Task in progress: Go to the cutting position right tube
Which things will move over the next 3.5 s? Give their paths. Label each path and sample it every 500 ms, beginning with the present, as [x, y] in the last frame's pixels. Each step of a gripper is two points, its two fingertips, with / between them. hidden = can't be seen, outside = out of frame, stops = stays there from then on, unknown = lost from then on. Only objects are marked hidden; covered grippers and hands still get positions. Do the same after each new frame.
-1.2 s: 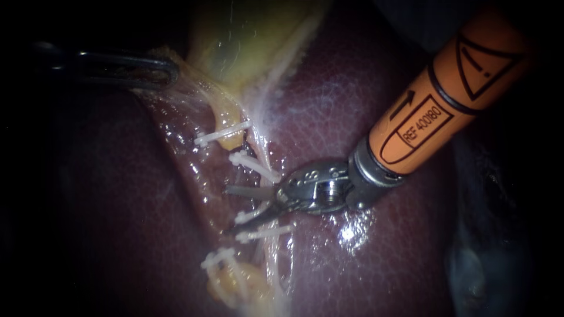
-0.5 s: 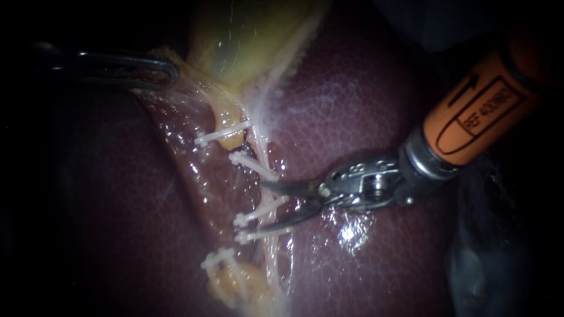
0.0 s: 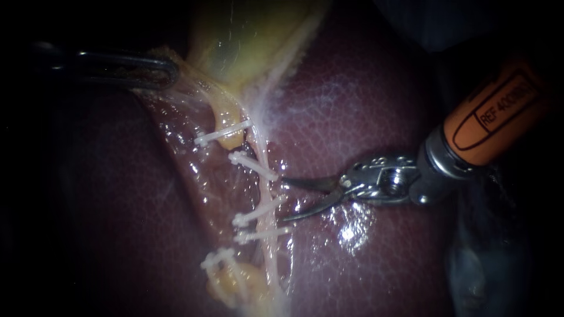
pale pink clipped tube: [267, 195] [267, 195] [264, 195] [254, 196] [243, 196] [231, 196] [222, 196] [214, 196]
right gripper: [279, 180]/[281, 220] [274, 185]/[272, 209] [256, 186]/[255, 199] [234, 186]/[238, 203] [213, 181]/[221, 210] [193, 176]/[205, 216] [174, 170]/[184, 211] [159, 164]/[167, 204]

